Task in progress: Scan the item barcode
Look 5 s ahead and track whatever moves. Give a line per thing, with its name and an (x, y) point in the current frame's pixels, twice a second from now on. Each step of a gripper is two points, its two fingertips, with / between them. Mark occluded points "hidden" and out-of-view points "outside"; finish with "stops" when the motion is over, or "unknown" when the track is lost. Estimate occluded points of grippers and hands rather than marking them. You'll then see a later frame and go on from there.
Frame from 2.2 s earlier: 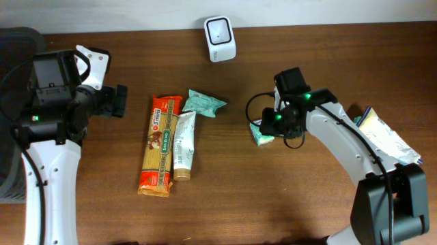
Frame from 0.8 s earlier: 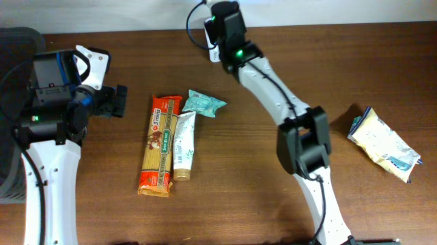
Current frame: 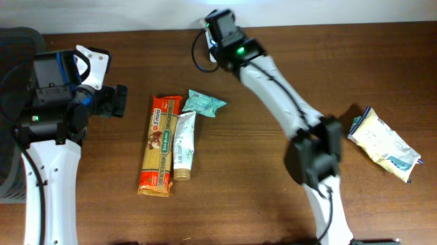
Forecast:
small teal tissue pack: hidden (321, 103) (338, 165) (338, 165) (338, 165) hidden (338, 165) stops
teal wipes pouch: (203, 103) (203, 103) (203, 103) (203, 104) (206, 107) (225, 95) (251, 54) (228, 10) (223, 12) (223, 8) (247, 44)
white tube with gold cap: (184, 146) (184, 146) (184, 146) (184, 146) (184, 149) (186, 154) stops
right gripper: (214, 24)/(225, 20) (322, 101)/(333, 99) (295, 121)/(312, 119) (223, 87)/(229, 77) (213, 105)/(217, 101) (236, 96)/(239, 91) (260, 59)/(262, 53) (228, 8)/(233, 6) (220, 10)/(225, 7) (218, 6)/(223, 4) (248, 43)/(252, 38)

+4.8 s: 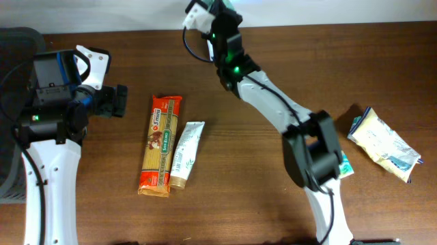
teal wipes pouch: (223, 5) (289, 94) (356, 149) (358, 165) stops
white tube with gold cap: (186, 154) (186, 154) (186, 154) (186, 154) (187, 155) (187, 156) (226, 154) (237, 152) (239, 150) (239, 150) (238, 154)
right gripper: (217, 3)/(223, 2) (296, 93)/(299, 88) (350, 126)/(356, 128) (265, 104)/(271, 89) (189, 129)/(197, 116) (183, 138)/(196, 138) (211, 139)/(220, 136) (229, 147)/(228, 133) (237, 141)/(232, 125) (231, 110)/(257, 112) (211, 130)/(237, 131)

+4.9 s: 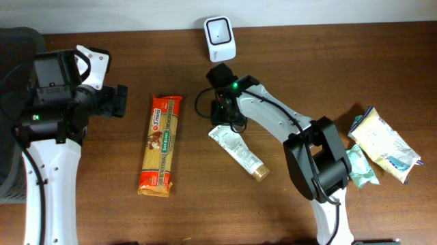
white tube with gold cap: (239, 150) (232, 169) (234, 178) (234, 178) (233, 178) (231, 173) (228, 169) (227, 154) (228, 150) (230, 147) (227, 147)
right gripper: (214, 123)/(240, 126) (199, 156)/(221, 152) (235, 153)/(266, 153) (239, 177)/(265, 178) (238, 181)/(264, 183) (229, 172)/(254, 174) (220, 163)/(244, 165) (223, 150)/(236, 152) (224, 153)/(233, 145) (226, 156)/(230, 138) (224, 157)/(230, 139)

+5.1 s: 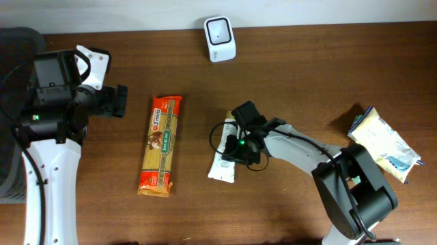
white tube with gold cap: (227, 147) (223, 138) (229, 114) (232, 81) (234, 48) (234, 35) (273, 98) (311, 139) (318, 146) stops
right gripper: (224, 157)/(229, 140) (221, 152)/(226, 137) (229, 132)/(234, 125) (227, 92)/(234, 87) (226, 52)/(234, 49) (223, 32)/(233, 30) (265, 99)/(277, 97) (301, 139)/(321, 137) (244, 139)/(258, 130) (166, 132)/(169, 114) (165, 137)/(169, 120)

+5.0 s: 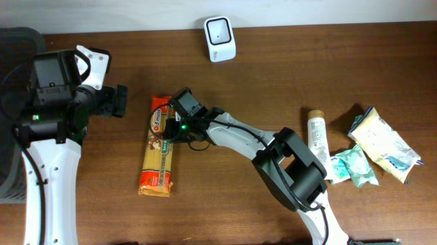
orange spaghetti packet: (159, 146) (218, 154) (262, 150) (240, 153) (240, 153) (238, 154) (225, 157) (243, 121) (256, 75) (226, 31) (211, 12)
right gripper: (165, 137)/(169, 120) (207, 138)/(221, 136) (249, 139)/(260, 135) (196, 166)/(213, 157) (237, 130)/(240, 110) (232, 143)/(237, 124) (224, 145)/(226, 115) (244, 115)/(247, 96) (256, 74)/(262, 69) (217, 29)/(228, 24) (206, 11)/(216, 11)

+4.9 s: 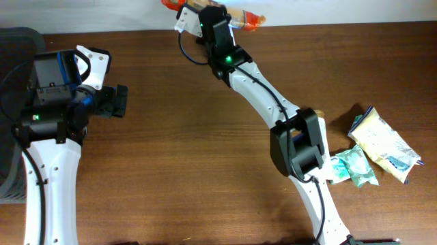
orange spaghetti packet: (213, 12) (201, 13) (213, 21) (253, 85) (284, 129) (297, 135) stops
right gripper: (208, 11)/(218, 10) (198, 13)/(208, 14) (207, 19)/(218, 18) (246, 76)/(258, 74) (271, 105)/(279, 93) (275, 95)/(272, 65) (321, 153)/(306, 114) (319, 128)/(342, 104) (311, 121)/(361, 109) (297, 146)/(338, 135) (291, 153)/(329, 142)

